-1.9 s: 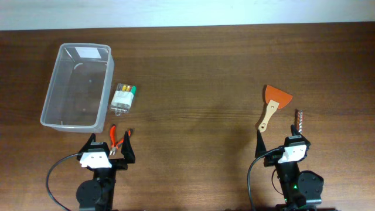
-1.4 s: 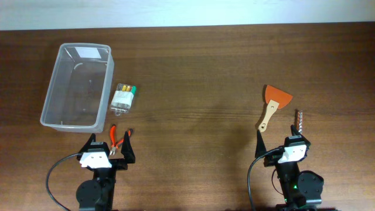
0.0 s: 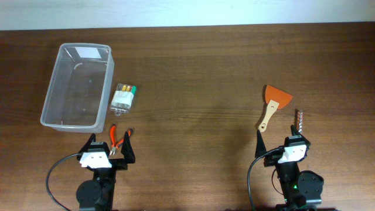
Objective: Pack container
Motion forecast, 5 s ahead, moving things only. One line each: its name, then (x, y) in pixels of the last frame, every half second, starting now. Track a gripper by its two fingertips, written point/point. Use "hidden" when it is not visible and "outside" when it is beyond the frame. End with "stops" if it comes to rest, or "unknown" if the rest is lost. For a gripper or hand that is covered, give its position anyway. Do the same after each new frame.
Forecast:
clear plastic container: (79, 88) (79, 88) (79, 88) (79, 88) (79, 88) (79, 88) (79, 88) (79, 88) (79, 88) (79, 87) (86, 86)
robot's left gripper: (94, 135)/(125, 134) (94, 135)/(125, 134) (94, 135)/(125, 134) (94, 135)/(125, 134) (80, 135)/(111, 126) (54, 134)/(84, 114) (53, 137)/(71, 110) (64, 140)/(75, 114) (69, 135)/(74, 123) (71, 131)/(73, 126) (74, 126)/(74, 126)
robot's right gripper: (259, 131)/(290, 126) (259, 131)/(290, 126) (259, 131)/(290, 126) (259, 131)/(290, 126) (261, 126)/(290, 123) (259, 94)/(289, 93) (254, 95)/(282, 93) (254, 98)/(283, 96) stops

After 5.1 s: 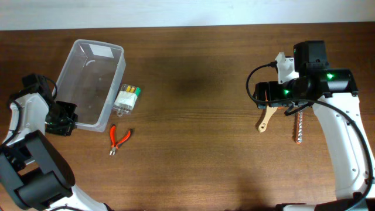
clear plastic container: (88, 86) (87, 60) (147, 58) (183, 98) (184, 105) (185, 106) stops
robot's left gripper: (74, 126)/(74, 126) (67, 105)/(67, 104) (123, 82)/(123, 82) (135, 101)/(135, 101) (141, 107)/(143, 107) (134, 109)/(148, 109) (112, 67)/(143, 71) (88, 72)/(116, 78) (108, 82)/(132, 91) (113, 88)/(135, 96) (115, 98)/(137, 106)
robot's right gripper: (254, 98)/(283, 96) (254, 99)/(283, 97) (255, 99)/(284, 97) (258, 99)/(287, 96) (274, 97)/(305, 99) stops

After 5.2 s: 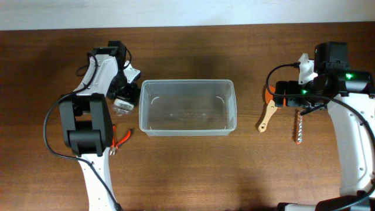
clear pack of small colored screwdrivers: (126, 100) (125, 99) (124, 93) (142, 76) (174, 87) (185, 106) (180, 112) stops
robot's left gripper: (117, 98)/(136, 104) (120, 98)/(133, 103) (119, 94)/(133, 99) (114, 63)/(131, 68) (185, 82)/(195, 96) (183, 101)/(191, 114) (179, 108)/(187, 121) (169, 94)/(183, 116) (78, 74)/(114, 85) (85, 116)/(115, 121) (96, 130)/(122, 135)

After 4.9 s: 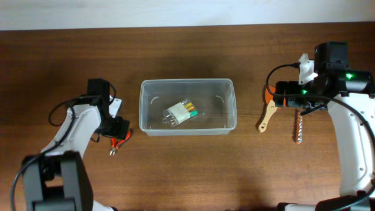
orange-handled pliers: (119, 139) (120, 140) (120, 140) (120, 140) (120, 140) (117, 136) (111, 113) (152, 88) (167, 100) (179, 109) (179, 109)
robot's left gripper: (95, 129)/(122, 134) (99, 131)/(125, 136) (110, 132)/(123, 134) (112, 132)/(121, 133) (115, 133)/(117, 133) (114, 133)/(116, 133) (93, 99)/(95, 99) (167, 70)/(169, 72) (184, 96)/(185, 97) (173, 92)/(186, 113) (112, 51)/(141, 67)
robot's right gripper: (274, 98)/(305, 101) (274, 99)/(305, 101) (274, 99)/(305, 101) (274, 99)/(305, 101) (274, 99)/(305, 101) (274, 99)/(305, 101) (274, 99)/(305, 101) (274, 99)/(305, 101) (274, 99)/(305, 101) (275, 98)/(305, 100) (298, 85)/(335, 89)

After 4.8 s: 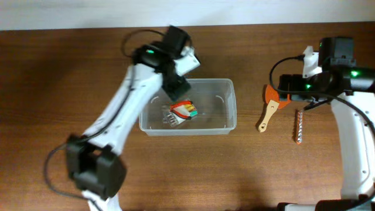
robot's left gripper: (161, 67)/(179, 89) (56, 58)/(91, 61) stops
robot's right gripper: (280, 90)/(312, 92) (321, 105)/(361, 123) (287, 94)/(316, 111) (269, 104)/(291, 122) (263, 108)/(285, 125) (256, 110)/(277, 124) (253, 111)/(276, 124) (255, 115)/(275, 127) (259, 119)/(274, 129) (264, 122)/(268, 125) (264, 122)/(268, 125)

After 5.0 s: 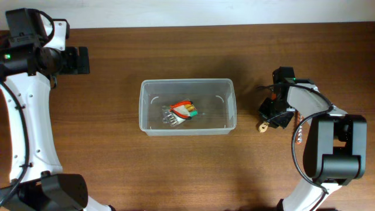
orange scraper with wooden handle: (277, 108) (277, 108) (277, 108) (257, 100) (239, 99) stops
robot's right gripper: (264, 122)/(268, 125) (265, 123)/(267, 124) (265, 123)/(267, 124) (268, 102)/(271, 103) (219, 77)/(219, 77) (224, 73)/(238, 64) (254, 75)/(285, 76) (238, 102)/(264, 103) (233, 111)/(258, 113) (232, 113)/(256, 116) (236, 112)/(261, 114)

